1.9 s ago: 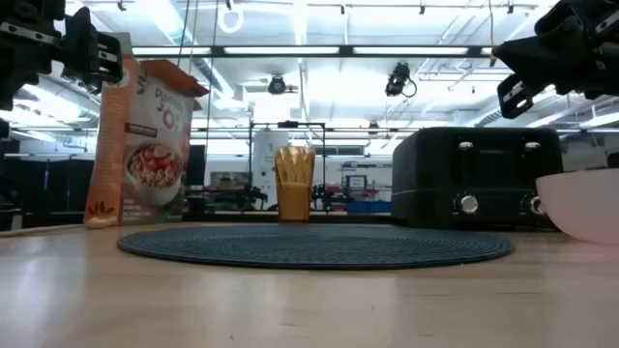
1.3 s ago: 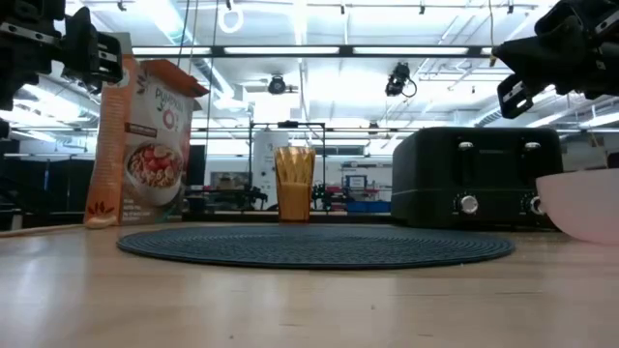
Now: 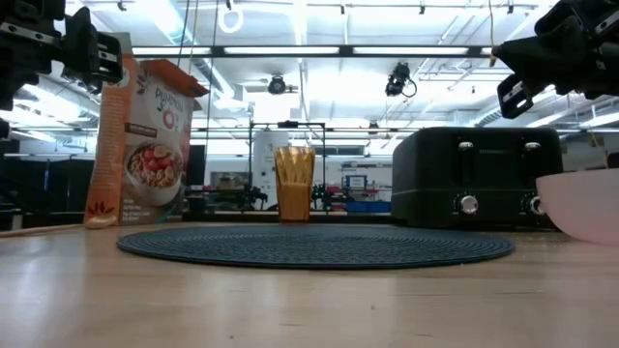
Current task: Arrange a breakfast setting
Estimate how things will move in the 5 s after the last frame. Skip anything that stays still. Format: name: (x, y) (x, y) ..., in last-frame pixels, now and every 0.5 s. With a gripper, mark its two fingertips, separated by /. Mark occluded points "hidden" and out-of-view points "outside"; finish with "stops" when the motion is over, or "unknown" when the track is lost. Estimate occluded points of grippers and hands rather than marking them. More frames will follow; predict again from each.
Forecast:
robot's left gripper: (87, 14)/outside (87, 14)/outside (87, 14)/outside (87, 14)/outside (87, 14)/outside (87, 14)/outside (87, 14)/outside outside outside (152, 6)/outside (141, 38)/outside
robot's right gripper: (496, 50)/(493, 53) (496, 50)/(493, 53) (496, 50)/(493, 53) (496, 50)/(493, 53) (491, 28)/(488, 31) outside outside (506, 3)/(506, 3) (501, 7)/(499, 9) (496, 11)/(487, 22) (496, 12)/(486, 23)

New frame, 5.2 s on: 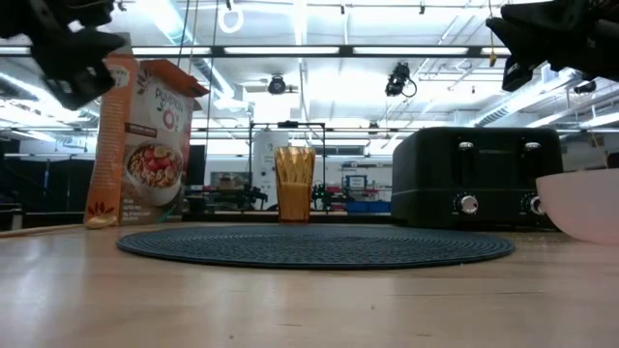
wooden spoon: (60, 228) (60, 228) (60, 228) (60, 228) (60, 228) (60, 228) (61, 228) (68, 227) (145, 165) (234, 102) (284, 84)
robot's left gripper: (114, 39)/outside (25, 50)/(25, 25) (64, 182)/(80, 179) (74, 212)/(99, 205) (98, 194)/(127, 196) (56, 213)/(92, 212) (70, 232)/(96, 229) (82, 233)/(85, 233) (179, 150)/(181, 149) (273, 64)/(275, 62) (294, 79)/(295, 77)
robot's right gripper: (496, 12)/(486, 23) (494, 18)/(484, 28) (487, 27)/(478, 37) (485, 29)/(477, 39) (484, 30)/(477, 40) (483, 37)/(476, 47) (484, 33)/(476, 44) (488, 10)/(481, 21) (483, 16)/(473, 28) (409, 54)/(407, 69) (293, 73)/(306, 98)

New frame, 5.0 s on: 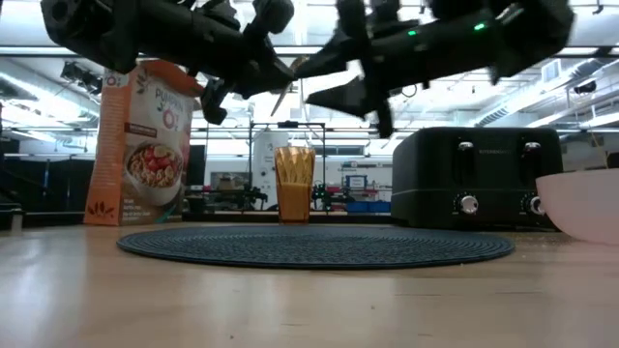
wooden spoon: (287, 83) (285, 84) (282, 83) (282, 82) (292, 82) (357, 114) (422, 146) (424, 193) (429, 223) (439, 228) (441, 229)
robot's left gripper: (293, 79)/(295, 77) (288, 80)/(290, 78) (286, 81)/(288, 79) (285, 81)/(287, 79) (279, 75)/(293, 58) (199, 4)/outside (160, 19)/outside outside outside outside outside
robot's right gripper: (289, 73)/(301, 99) (266, 89)/(275, 105) (269, 97)/(272, 102) (270, 98)/(272, 101) (268, 91)/(269, 94) (317, 53)/(319, 56) (430, 157)/(433, 159) (430, 222)/(434, 223) (437, 229)/(453, 234) (439, 204)/(453, 207) (434, 232)/(448, 233)

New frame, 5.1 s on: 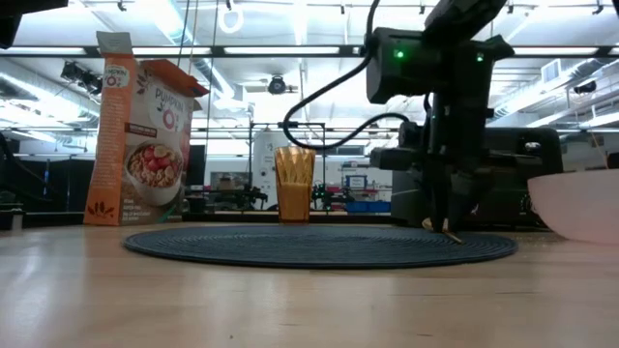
wooden spoon: (441, 229) (443, 229) (446, 230) (448, 230) (458, 232) stops
round dark blue placemat: (320, 246) (325, 247) (329, 248) (334, 249) (352, 249) stops
robot's right gripper: (437, 233)/(451, 234) (443, 240)/(447, 240) (436, 224)/(440, 224) (437, 235)/(444, 236) (448, 236)/(456, 236) (450, 237)/(459, 238) (441, 204)/(457, 206) (452, 66)/(465, 75) (562, 51)/(566, 64) (583, 170)/(593, 173) (604, 209)/(609, 209)

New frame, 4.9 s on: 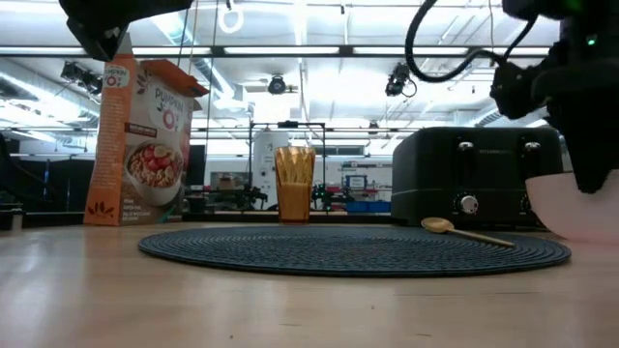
pink bowl: (597, 206) (592, 179) (495, 175) (375, 179) (337, 180) (342, 197) stops
robot's left gripper: outside outside outside outside outside outside outside outside outside outside (159, 33)/(179, 37)
robot's right gripper: (591, 199)/(598, 200) (607, 191)/(607, 191) (457, 37)/(456, 38) (375, 168)/(374, 167) (387, 190)/(386, 190) (392, 198)/(388, 197) (389, 199)/(375, 195) (386, 132)/(366, 132) outside outside (531, 43)/(513, 44)

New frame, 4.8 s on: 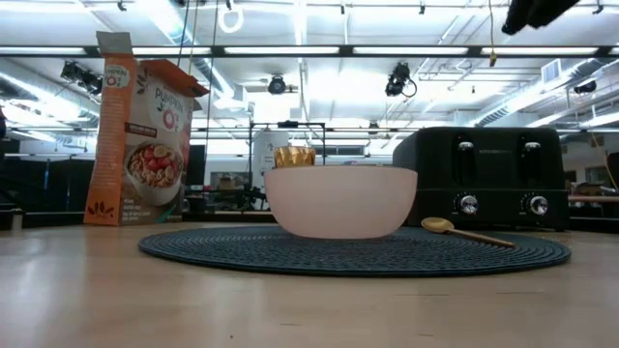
orange cereal box: (142, 141) (142, 141) (143, 141) (140, 141) (137, 141) (147, 122) (175, 75) (204, 32) (221, 16) (218, 11) (217, 8)
robot's left gripper: (182, 12)/(201, 10) (156, 54)/(173, 58) (143, 82)/(157, 86) (132, 94)/(145, 100) (136, 96)/(141, 98) (143, 79)/(143, 79) outside outside outside outside outside
robot's right gripper: (530, 35)/(512, 37) (530, 39)/(514, 42) (533, 34)/(516, 39) (526, 37)/(510, 41) (520, 32)/(502, 37) (451, 11)/(437, 17) outside/(313, 7) (284, 11)/(288, 63) outside/(239, 56) outside/(236, 43) outside/(230, 36)

